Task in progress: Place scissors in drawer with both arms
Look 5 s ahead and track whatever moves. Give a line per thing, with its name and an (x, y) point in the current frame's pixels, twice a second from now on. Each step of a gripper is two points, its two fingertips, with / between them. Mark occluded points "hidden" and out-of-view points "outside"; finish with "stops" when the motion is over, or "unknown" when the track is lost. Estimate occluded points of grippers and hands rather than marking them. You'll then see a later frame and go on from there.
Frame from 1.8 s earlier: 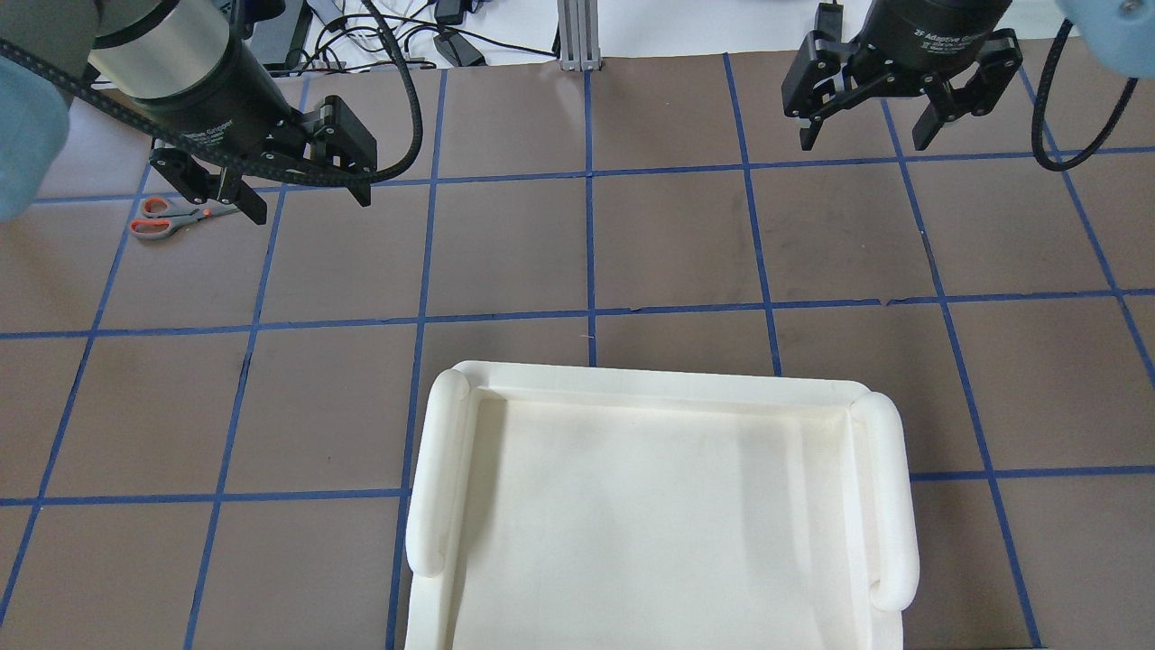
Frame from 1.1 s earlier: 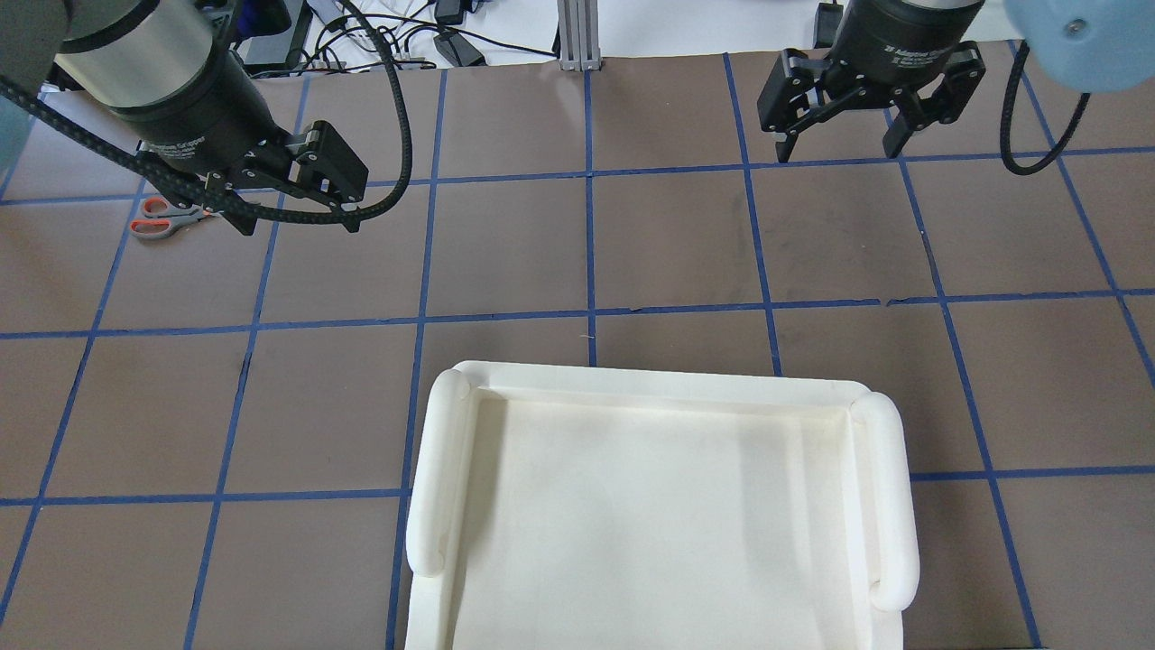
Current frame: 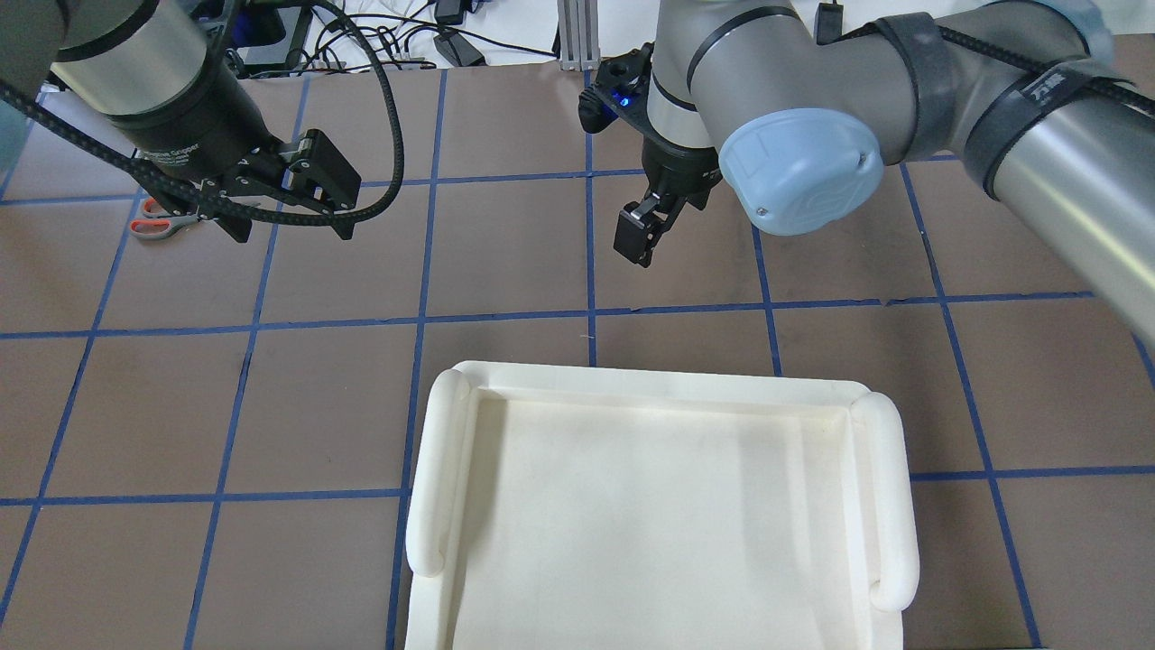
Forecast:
robot's left gripper: (252, 235)/(346, 231) (182, 244)/(264, 241) (112, 269)/(169, 282) (77, 244)/(114, 282) (92, 194)/(113, 243) (159, 188)/(168, 236) (178, 177)/(183, 224) (191, 191)/(191, 236) (190, 200)/(188, 243) (192, 207)/(191, 240) (191, 213)/(191, 230)
robot's right gripper: (644, 263)/(695, 211) (647, 322)/(679, 261) (661, 351)/(667, 288) (663, 366)/(663, 301) (642, 382)/(644, 319) (632, 388)/(634, 326) (635, 392)/(637, 330) (634, 394)/(635, 332) (632, 373)/(635, 311) (639, 381)/(642, 319) (644, 400)/(647, 339)

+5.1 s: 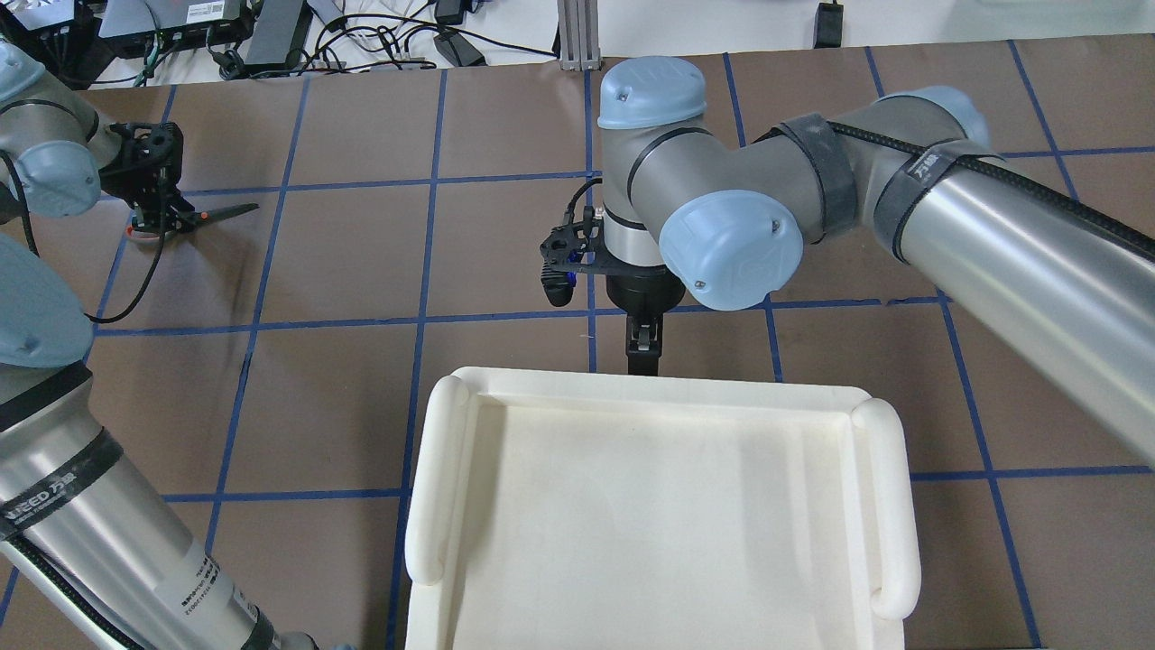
orange and grey scissors: (184, 218) (173, 209) (182, 206) (218, 196) (244, 189) (246, 188) (244, 187) (248, 185) (254, 186) (255, 191) (257, 195)
wooden drawer with white handle: hidden hidden hidden hidden (648, 489) (648, 472) (648, 456) (645, 436) (642, 419) (641, 411) (639, 402)
robot's left gripper: (190, 212)/(190, 228) (180, 202)/(182, 219) (192, 200)/(197, 216) (237, 186)/(240, 203) (259, 181)/(260, 199) (260, 180)/(260, 198) (259, 179)/(260, 198) (260, 179)/(260, 197) (271, 174)/(271, 194) stops
robot's right gripper: (643, 400)/(647, 339) (639, 397)/(643, 336) (639, 400)/(642, 340) (636, 395)/(639, 334) (631, 383)/(634, 322) (632, 370)/(633, 310) (637, 351)/(638, 292) (630, 332)/(631, 275) (627, 321)/(627, 265) (627, 311)/(627, 254) (625, 299)/(625, 243)

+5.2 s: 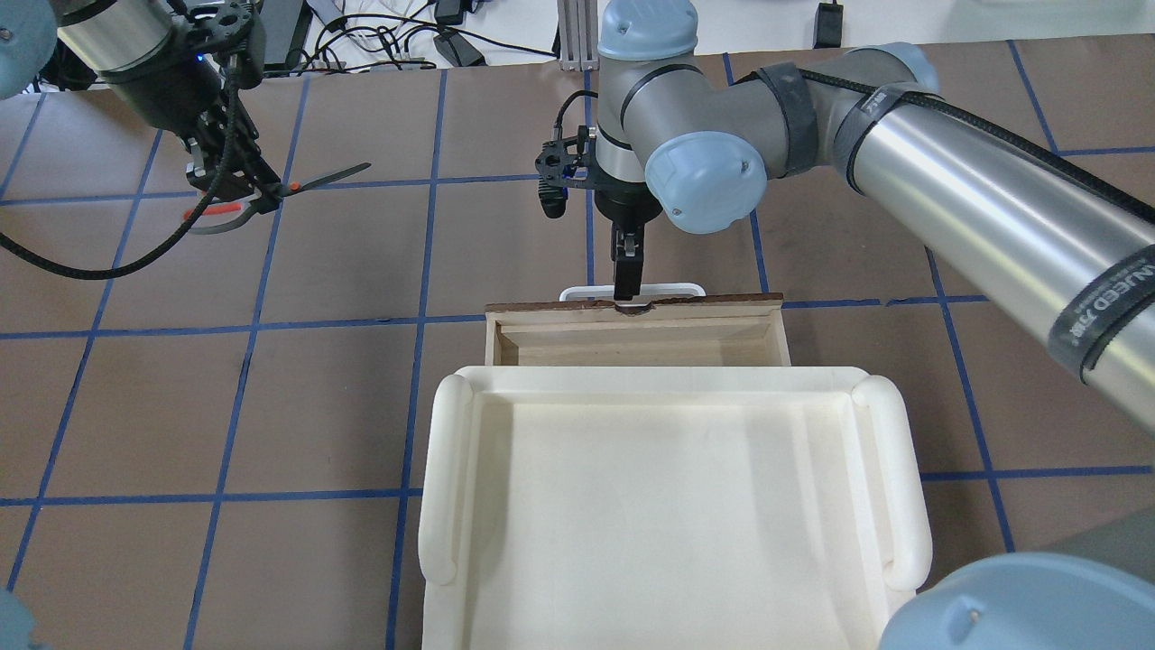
orange and grey scissors: (258, 197) (260, 218) (258, 248) (258, 251) (259, 249) (267, 250) (302, 252) (372, 267) (461, 283) (540, 304) (580, 324)
wooden drawer with white handle: (639, 399) (639, 389) (639, 382) (637, 370) stops
robot's left gripper: (275, 190)/(274, 209) (279, 211)/(278, 230) (278, 239)/(276, 258) (278, 242)/(275, 262) (279, 241)/(276, 261) (285, 241)/(282, 261) (318, 243)/(316, 263) (390, 257)/(388, 278) (475, 274)/(476, 296) (556, 292)/(560, 313) (592, 318)/(597, 339)
robot's right gripper: (624, 298)/(624, 242) (625, 289)/(625, 233) (625, 282)/(625, 226) (622, 270)/(622, 213) (619, 257)/(619, 199) (621, 252)/(621, 193) (642, 214)/(644, 152) (731, 178)/(743, 110) (777, 164)/(801, 97) (797, 161)/(826, 97) (799, 163)/(827, 99)

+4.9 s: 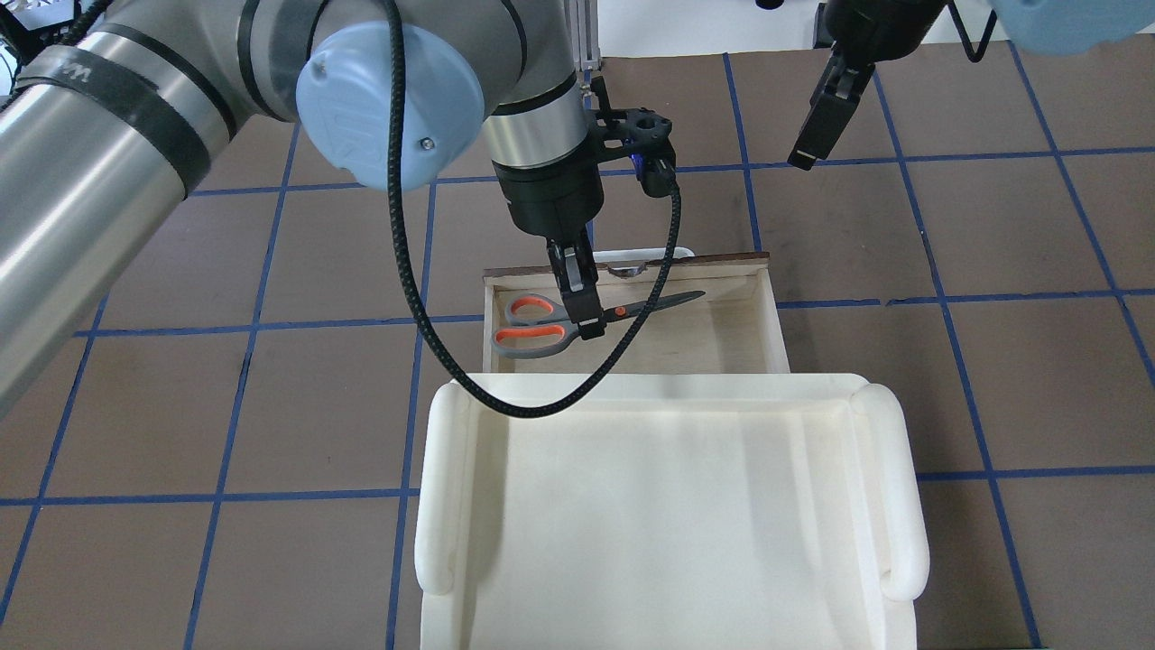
orange and grey scissors: (577, 321) (592, 336) (613, 349) (628, 367) stops
robot's left gripper: (590, 314)/(594, 335) (603, 329)/(607, 349) (623, 347)/(627, 367) (632, 368)/(637, 388) (634, 366)/(642, 395) (630, 346)/(648, 403) (623, 304)/(641, 364) (544, 225)/(571, 281) (384, 152)/(435, 191) (251, 121)/(342, 132) (219, 184)/(316, 181)
robot's right gripper: (799, 163)/(827, 98) (798, 164)/(826, 100) (798, 164)/(826, 100) (798, 165)/(826, 101) (799, 163)/(837, 103) (803, 151)/(868, 106) (816, 142)/(895, 108) (821, 134)/(910, 109) (819, 132)/(912, 117) (809, 130)/(903, 119) (807, 130)/(901, 119)

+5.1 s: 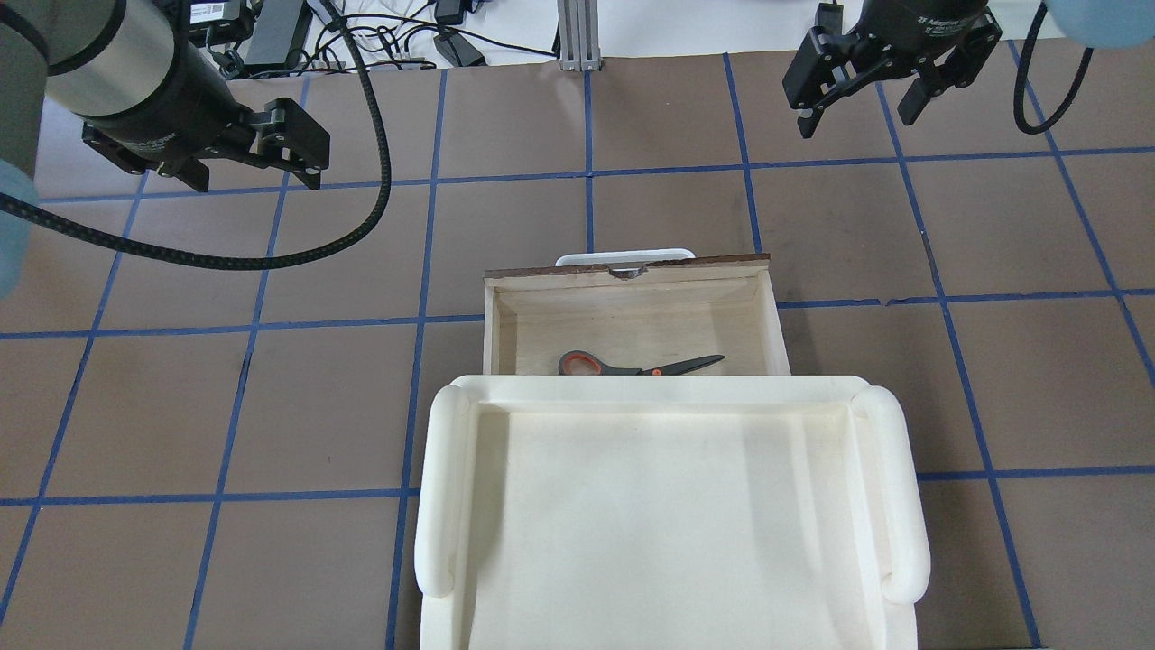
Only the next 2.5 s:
robot's left gripper: (215, 183)/(314, 180) (203, 195)/(307, 188) (207, 200)/(311, 193) (214, 202)/(317, 195) stops

